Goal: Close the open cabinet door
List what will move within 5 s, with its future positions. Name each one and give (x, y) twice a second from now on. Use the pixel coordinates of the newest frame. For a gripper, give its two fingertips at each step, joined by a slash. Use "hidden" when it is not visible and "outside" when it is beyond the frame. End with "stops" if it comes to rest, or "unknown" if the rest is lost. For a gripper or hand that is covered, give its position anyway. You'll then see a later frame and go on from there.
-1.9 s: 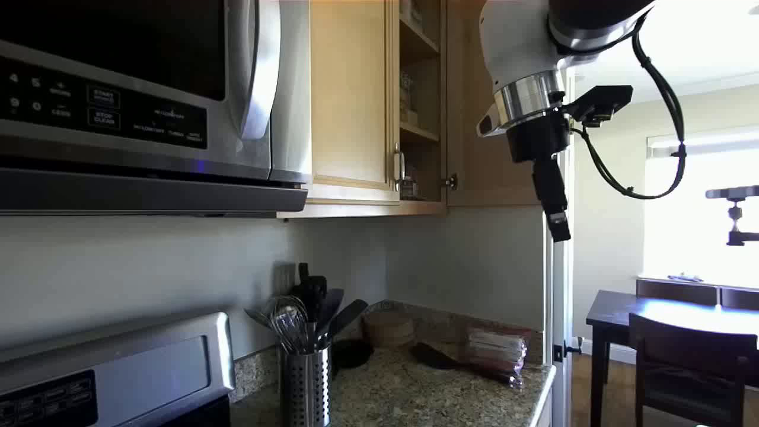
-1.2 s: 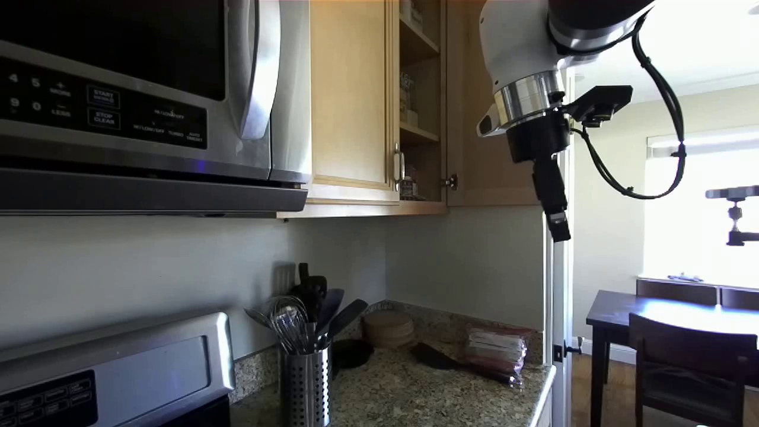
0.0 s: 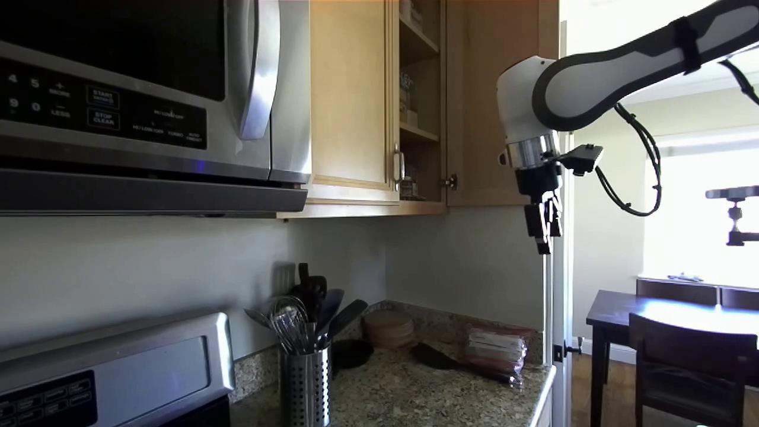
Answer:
gripper: (554, 236)/(544, 252) (554, 236)/(544, 252) (548, 236)/(536, 248) (545, 229)/(528, 238) (545, 228)/(528, 236) (548, 230)/(530, 239) (557, 215)/(536, 220) (558, 194)/(535, 197) (565, 178)/(540, 180) (564, 181)/(538, 183) (558, 186)/(532, 186)

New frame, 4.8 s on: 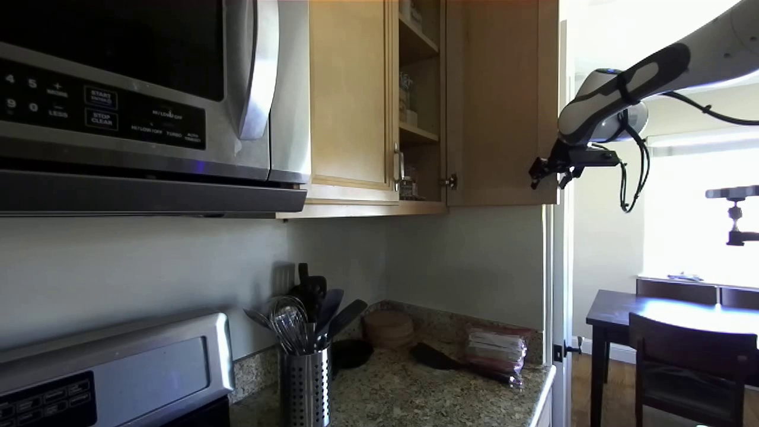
wooden cabinet door: (503, 102) (502, 102) (501, 102) (496, 102) (478, 102) (460, 102) (451, 102) (446, 102) (441, 102) (435, 102) (429, 102)
gripper: (559, 187)/(534, 187) (555, 181)/(530, 181) (550, 178)/(527, 177) (542, 175)/(522, 171) (507, 173)/(494, 164) (491, 177)/(486, 165) (498, 192)/(487, 185) (483, 200)/(474, 197) (465, 187)/(464, 186) (446, 177)/(445, 176) (426, 176)/(425, 175)

